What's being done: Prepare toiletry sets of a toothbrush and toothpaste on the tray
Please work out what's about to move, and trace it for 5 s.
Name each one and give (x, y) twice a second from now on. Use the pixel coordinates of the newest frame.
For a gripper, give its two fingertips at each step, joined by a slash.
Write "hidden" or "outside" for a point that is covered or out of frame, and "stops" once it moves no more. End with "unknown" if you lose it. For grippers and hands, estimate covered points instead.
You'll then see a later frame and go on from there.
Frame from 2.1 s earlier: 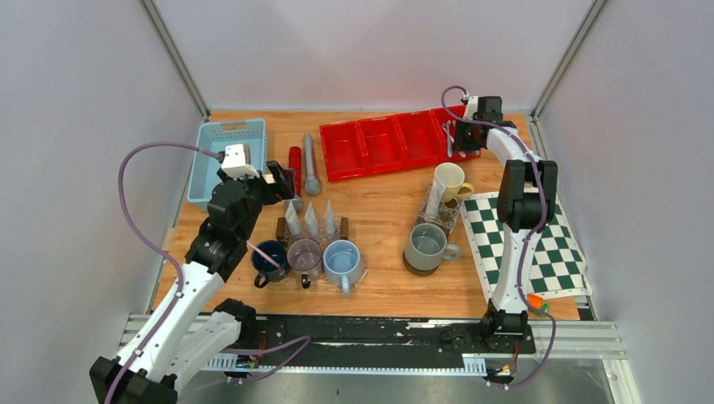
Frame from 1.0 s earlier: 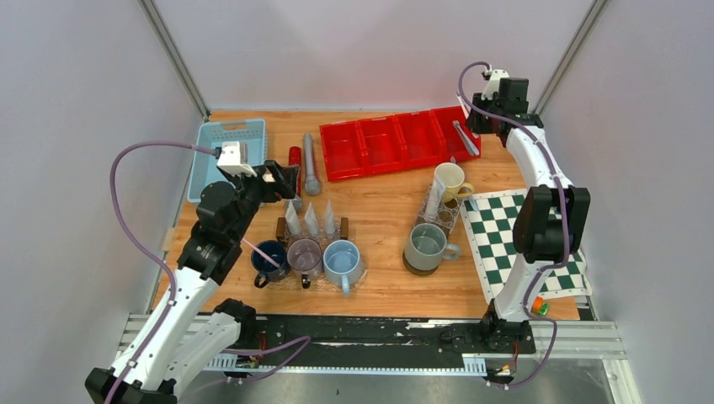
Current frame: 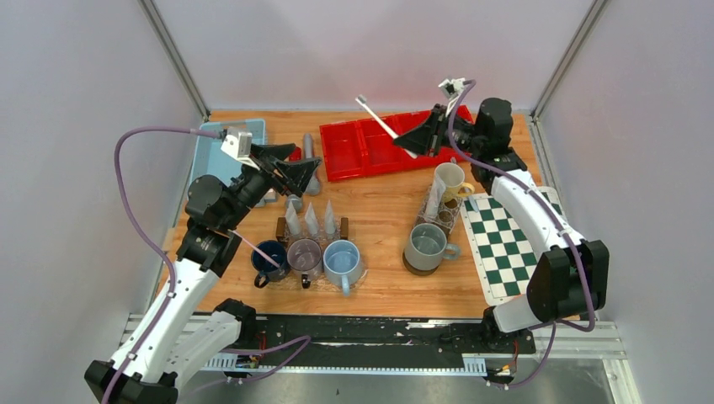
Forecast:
white toothbrush: (386, 127) (373, 140) (360, 154) (343, 170) (319, 191) (295, 211) (294, 225) (294, 239) (293, 246) stops
robot's left gripper: (295, 145)/(319, 157) (299, 132)/(315, 139) (313, 133)/(320, 136) (318, 135)/(318, 135) (307, 145)/(307, 145) (275, 184)/(275, 184) (263, 218)/(263, 218) (268, 231)/(269, 231) (251, 238)/(270, 230) (226, 219)/(253, 212) (232, 202)/(264, 199)
robot's right gripper: (394, 139)/(395, 138) (366, 164)/(366, 163) (364, 169)/(363, 167) (361, 173)/(361, 171) (361, 177)/(359, 166) (369, 161)/(381, 146) (387, 148)/(408, 133) (400, 141)/(425, 128) (416, 131)/(446, 122) (474, 126)/(499, 134) (483, 165)/(494, 172)

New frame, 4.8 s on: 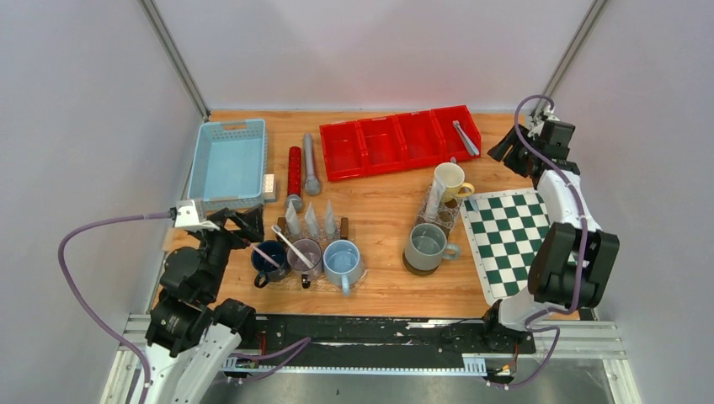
robot's left gripper: (229, 208)/(260, 203) (237, 198)/(269, 196) (237, 197)/(269, 195) (237, 197)/(269, 195) (235, 197)/(268, 196) (232, 197)/(266, 196) (233, 192)/(268, 194) (238, 192)/(273, 195) stops
robot's right gripper: (489, 152)/(503, 160) (472, 172)/(480, 177) (465, 174)/(471, 178) (458, 173)/(462, 176) (457, 176)/(458, 177) (462, 177)/(465, 178) (468, 177)/(477, 178) (460, 189)/(469, 190) (465, 190)/(470, 190) (473, 186)/(478, 186) (475, 185)/(476, 185)

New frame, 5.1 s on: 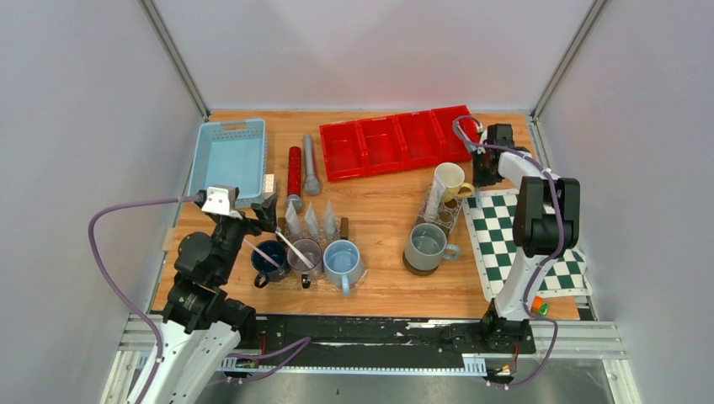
light blue toothbrush: (476, 189) (471, 195) (457, 218) (460, 217) (466, 212) (470, 209) (470, 209) (471, 208) (459, 202) (425, 191) (391, 180)
robot's left gripper: (240, 188)/(275, 193) (250, 177)/(284, 185) (252, 178)/(286, 186) (252, 180)/(285, 189) (251, 180)/(285, 189) (248, 182)/(282, 189) (249, 182)/(283, 190) (250, 181)/(284, 190) (252, 181)/(286, 190) (261, 175)/(293, 185) (274, 172)/(303, 181)
robot's right gripper: (477, 184)/(478, 184) (486, 162)/(487, 162) (468, 179)/(475, 181) (459, 188)/(465, 189) (470, 183)/(472, 183) (474, 174)/(477, 174) (471, 176)/(479, 178) (472, 186)/(474, 186) (486, 170)/(486, 170) (484, 130)/(485, 130) (406, 127)/(406, 127)

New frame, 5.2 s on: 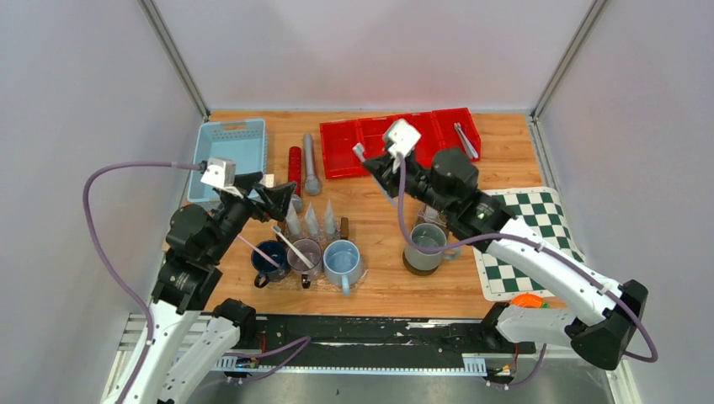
light blue toothbrush: (375, 175) (354, 205) (340, 230) (331, 246) stops
gray toothbrush: (464, 141) (464, 141) (464, 141) (464, 141) (464, 141) (464, 141) (464, 141) (464, 141) (463, 141) (462, 141) (471, 125)
robot's left gripper: (263, 173)/(294, 181) (234, 185)/(270, 190) (217, 188)/(256, 189) (217, 190)/(256, 190) (216, 190)/(254, 190) (216, 190)/(255, 190) (219, 189)/(257, 190) (227, 186)/(265, 188) (232, 178)/(269, 181) (245, 175)/(280, 179) (260, 162)/(294, 169)
robot's right gripper: (365, 161)/(365, 161) (323, 208)/(323, 208) (319, 233)/(319, 233) (320, 246)/(322, 240) (322, 220)/(337, 200) (409, 139)/(433, 133) (456, 122)/(476, 122) (457, 130)/(469, 129) (458, 144)/(466, 143) (458, 148)/(461, 147) (467, 129)/(470, 129)

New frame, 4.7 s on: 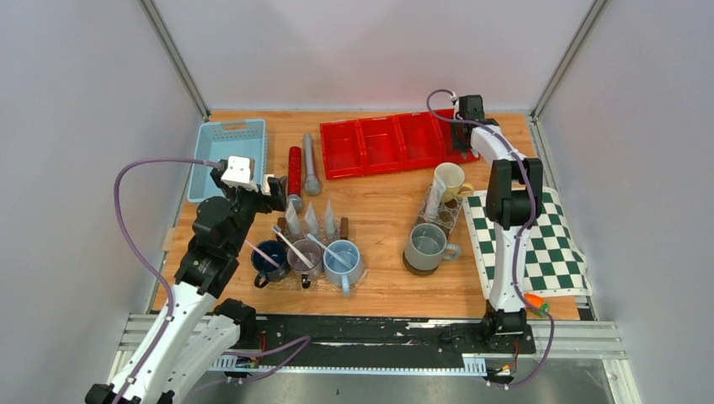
gray toothbrush: (462, 141) (476, 115) (466, 107) (442, 112) (416, 117) (391, 121) (390, 121) (383, 131) (385, 142) (391, 150) (402, 153)
robot's left gripper: (250, 171)/(285, 176) (269, 158)/(301, 165) (312, 158)/(339, 167) (352, 153)/(375, 164) (371, 155)/(389, 164) (382, 161)/(392, 165) (388, 166)/(388, 166) (373, 171)/(373, 171) (370, 178)/(370, 178) (373, 184)/(373, 184) (372, 183)/(376, 188)
robot's right gripper: (459, 147)/(462, 147) (470, 121)/(473, 121) (457, 116)/(461, 116) (416, 119)/(419, 120) (388, 128)/(391, 129) (380, 132)/(383, 133) (375, 133)/(379, 133) (383, 136)/(400, 136) (398, 135)/(410, 133) (394, 135)/(399, 135) (400, 136)/(400, 136)

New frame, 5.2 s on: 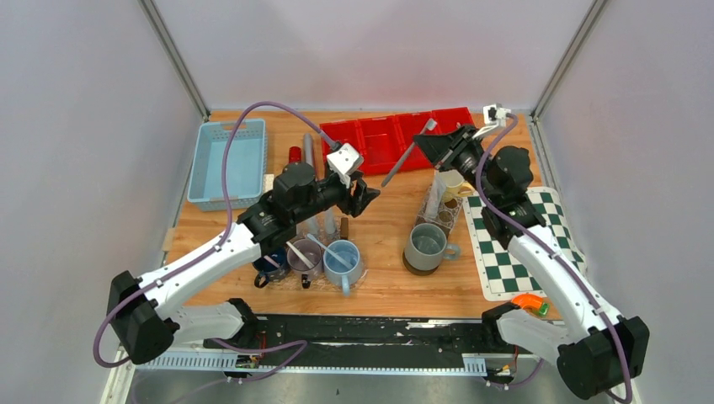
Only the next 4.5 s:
gray toothbrush: (407, 154) (461, 156) (491, 167) (479, 182) (472, 190) (468, 194) (466, 195) (462, 197) stops
robot's left gripper: (364, 175)/(380, 193) (319, 162)/(348, 180) (274, 155)/(309, 166) (268, 158)/(303, 167) stops
robot's right gripper: (416, 135)/(416, 135) (482, 142)/(483, 142) (505, 154)/(506, 154) (491, 170)/(491, 170) (482, 174)/(482, 174) (478, 184)/(478, 184) (475, 184)/(476, 184) (469, 187)/(469, 187) (467, 184)/(477, 189) (488, 167)/(510, 179)

